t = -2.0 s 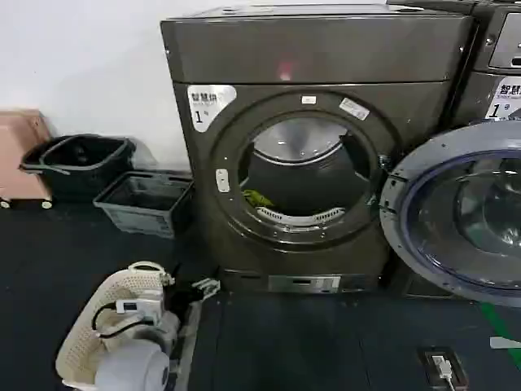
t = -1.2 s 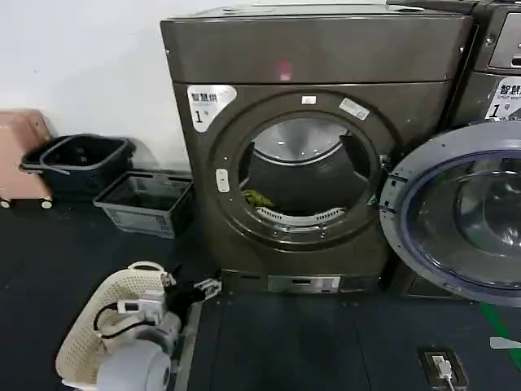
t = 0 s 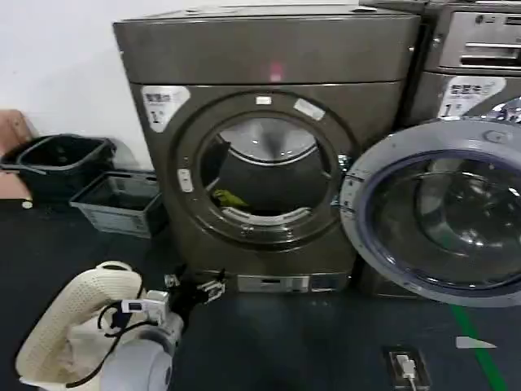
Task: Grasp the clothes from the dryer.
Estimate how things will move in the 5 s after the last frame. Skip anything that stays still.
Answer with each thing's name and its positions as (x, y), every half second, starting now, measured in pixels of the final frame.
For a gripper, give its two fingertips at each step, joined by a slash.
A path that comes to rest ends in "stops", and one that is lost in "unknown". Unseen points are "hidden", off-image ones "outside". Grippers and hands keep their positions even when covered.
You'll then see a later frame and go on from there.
yellow-green garment: (230, 203) (220, 203) (208, 203) (193, 204) (199, 204) (192, 211) (187, 218) (184, 228) (180, 238) (174, 250) (166, 264)

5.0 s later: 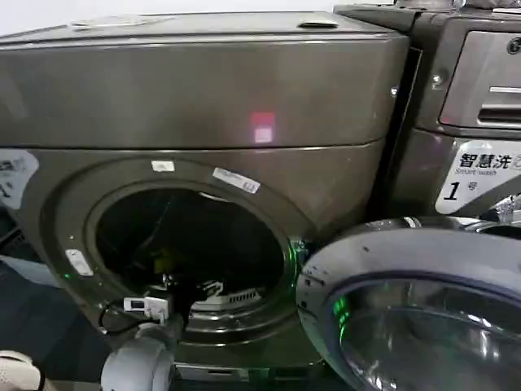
yellow-green garment: (166, 264) (157, 277) (155, 280) (155, 280) (155, 280) (155, 280) (155, 280) (155, 280) (155, 280) (164, 280) (182, 278)
black two-finger gripper: (182, 262)/(220, 268) (182, 261)/(219, 267) (177, 257)/(210, 266) (170, 255)/(189, 274) (163, 252)/(169, 281) (162, 255)/(162, 285) (161, 260)/(156, 288) (159, 264)/(153, 288) (157, 272)/(155, 282) (165, 272)/(163, 279) (180, 267)/(179, 272)

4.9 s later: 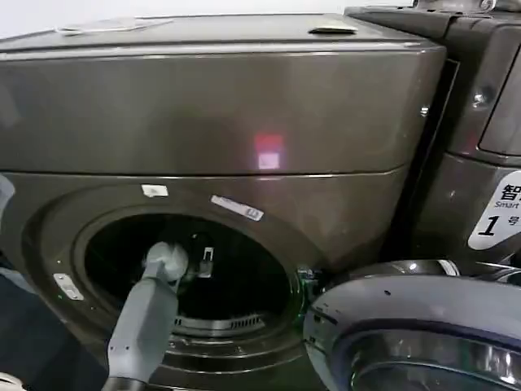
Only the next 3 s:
yellow-green garment: (171, 280) (228, 271) (234, 244) (225, 242) (222, 242) stops
black two-finger gripper: (171, 271)/(169, 276) (218, 252)/(219, 257) (225, 222)/(228, 226) (216, 217)/(219, 218) (213, 215)/(216, 217) stops

